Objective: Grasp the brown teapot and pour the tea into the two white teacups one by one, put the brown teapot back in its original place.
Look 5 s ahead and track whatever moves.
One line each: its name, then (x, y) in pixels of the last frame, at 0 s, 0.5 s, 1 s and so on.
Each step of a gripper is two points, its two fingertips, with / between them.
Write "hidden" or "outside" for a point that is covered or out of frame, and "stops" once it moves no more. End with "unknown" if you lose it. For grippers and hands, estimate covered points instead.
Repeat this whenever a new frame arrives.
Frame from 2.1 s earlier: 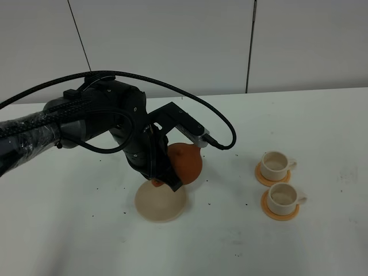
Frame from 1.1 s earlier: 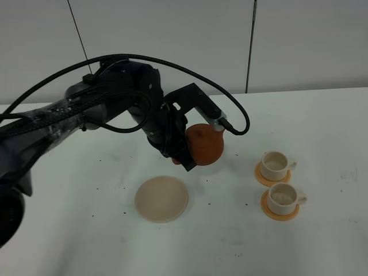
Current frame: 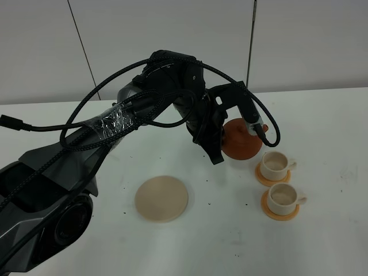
brown teapot: (241, 139) (242, 143) (242, 146) (243, 149) (242, 148) (245, 145) (245, 140) stops
black robot gripper: (221, 149)/(219, 140) (221, 151)/(220, 143) (222, 153)/(221, 145) (222, 155)/(222, 146) (222, 153)/(222, 145) (225, 149)/(225, 140) (225, 143)/(225, 135) (226, 141)/(226, 133) (226, 142)/(227, 134) (226, 140)/(228, 132) (227, 138)/(229, 129)

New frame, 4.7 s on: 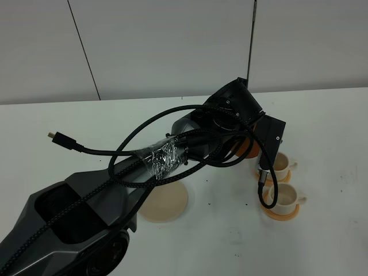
brown teapot: (247, 139) (248, 139) (248, 139) (249, 138) (250, 138) (250, 138) (249, 137) (249, 136) (249, 136) (250, 135) (254, 135)
black robot gripper: (226, 139)/(228, 131) (227, 137)/(230, 129) (228, 135)/(231, 127) (229, 134)/(232, 126) (229, 134)/(232, 126) (229, 133)/(232, 125) (229, 132)/(232, 124) (229, 131)/(232, 123) (229, 130)/(233, 122) (230, 128)/(234, 120) (235, 128)/(238, 120)

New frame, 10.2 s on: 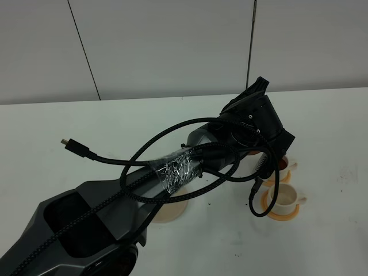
brown teapot: (253, 135) (253, 137) (252, 140) (247, 138) (240, 139) (237, 145) (235, 153) (234, 161) (238, 158) (246, 159) (263, 167)
black robot gripper: (235, 126)/(239, 118) (234, 130)/(237, 122) (232, 135)/(235, 127) (226, 139)/(228, 130) (220, 143)/(220, 135) (217, 152)/(217, 143) (215, 160)/(215, 151) (213, 166)/(213, 158) (215, 163)/(216, 154) (223, 164)/(224, 154) (238, 172)/(239, 162)

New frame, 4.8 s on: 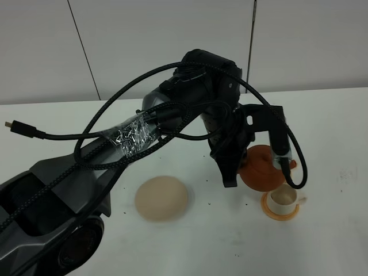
brown teapot: (262, 168) (265, 166) (256, 172) (246, 174) (248, 175) (252, 172) (253, 171) stops
black robot gripper: (237, 172)/(238, 163) (240, 171)/(241, 162) (232, 177)/(233, 167) (223, 179)/(224, 169) (225, 180)/(226, 170) (229, 176)/(229, 166) (230, 174)/(231, 164) (230, 173)/(231, 163) (230, 171)/(232, 161) (232, 166)/(235, 156) (233, 162)/(237, 153)

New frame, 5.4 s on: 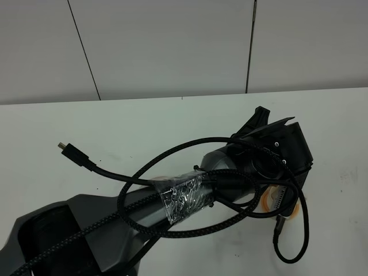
brown teapot: (255, 170) (254, 169) (254, 168) (255, 167) (255, 167) (256, 167) (256, 168) (257, 167) (260, 166) stops
black robot gripper: (233, 160)/(237, 151) (233, 158)/(237, 149) (233, 156)/(237, 148) (235, 154)/(239, 146) (235, 154)/(240, 145) (236, 154)/(241, 145) (237, 155)/(242, 147) (239, 153)/(243, 145) (242, 151)/(247, 143) (244, 150)/(250, 142) (244, 150)/(250, 141)

